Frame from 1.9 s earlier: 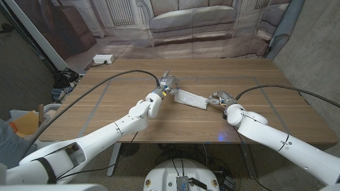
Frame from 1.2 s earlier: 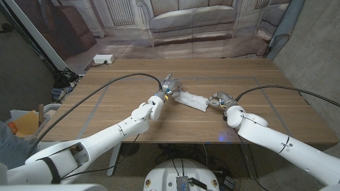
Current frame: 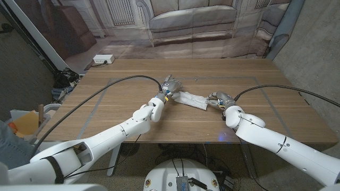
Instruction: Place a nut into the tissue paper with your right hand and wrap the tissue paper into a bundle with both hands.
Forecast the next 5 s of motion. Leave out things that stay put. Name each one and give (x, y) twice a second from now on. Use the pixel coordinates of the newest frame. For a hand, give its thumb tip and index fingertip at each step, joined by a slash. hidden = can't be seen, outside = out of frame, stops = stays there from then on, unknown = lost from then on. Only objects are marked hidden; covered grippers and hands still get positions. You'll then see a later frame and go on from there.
left hand: (180, 94)/(181, 90) (180, 93)/(181, 89) (180, 91)/(181, 88) (179, 90)/(180, 86) (176, 87)/(178, 82) (172, 87)/(174, 81) (168, 90)/(169, 82) (166, 94)/(167, 85) (167, 98)/(168, 88) (169, 101)/(169, 90) (171, 102)/(172, 92)
right hand: (206, 101)/(208, 98) (206, 100)/(208, 96) (206, 99)/(208, 94) (206, 98)/(208, 92) (204, 95)/(207, 89) (200, 94)/(203, 87) (195, 97)/(199, 89) (192, 101)/(196, 92) (194, 105)/(196, 96) (195, 108)/(197, 99) (196, 109)/(198, 100)

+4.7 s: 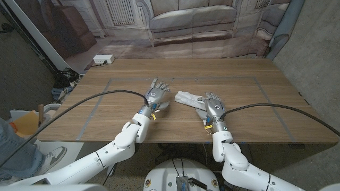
left hand: (169, 101)/(170, 91) (172, 102)/(173, 92) (174, 103)/(175, 93) (174, 103)/(177, 94) (175, 103)/(178, 95) (175, 102)/(178, 95) (176, 102)/(178, 96) (176, 101)/(178, 96) (176, 100)/(177, 96) (178, 97)/(177, 93) (179, 94)/(178, 91)
right hand: (195, 109)/(198, 100) (197, 110)/(198, 101) (198, 110)/(199, 102) (198, 110)/(199, 102) (199, 110)/(200, 102) (199, 110)/(200, 103) (199, 110)/(200, 103) (199, 109)/(200, 104) (200, 107)/(201, 103) (201, 104)/(202, 101) (202, 101)/(203, 99)

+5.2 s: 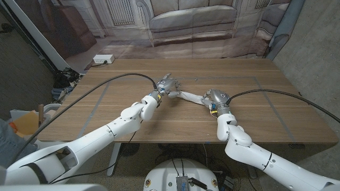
left hand: (180, 93)/(178, 90) (180, 91)/(179, 88) (180, 90)/(180, 87) (181, 89)/(181, 87) (181, 90)/(181, 87) (180, 89)/(180, 86) (179, 89)/(180, 86) (178, 88)/(179, 84) (175, 86)/(177, 80) (169, 77)/(170, 72) (162, 67)/(162, 64)
right hand: (202, 100)/(203, 98) (202, 99)/(204, 96) (203, 97)/(205, 95) (204, 96)/(205, 94) (204, 96)/(206, 94) (204, 96)/(206, 94) (205, 96)/(206, 93) (204, 95)/(206, 90) (204, 93)/(207, 86) (206, 85)/(209, 79) (209, 78)/(211, 71)

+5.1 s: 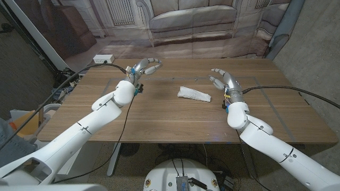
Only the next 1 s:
left hand: (160, 65)/(161, 62) (151, 62)/(149, 60) (140, 64)/(140, 60)

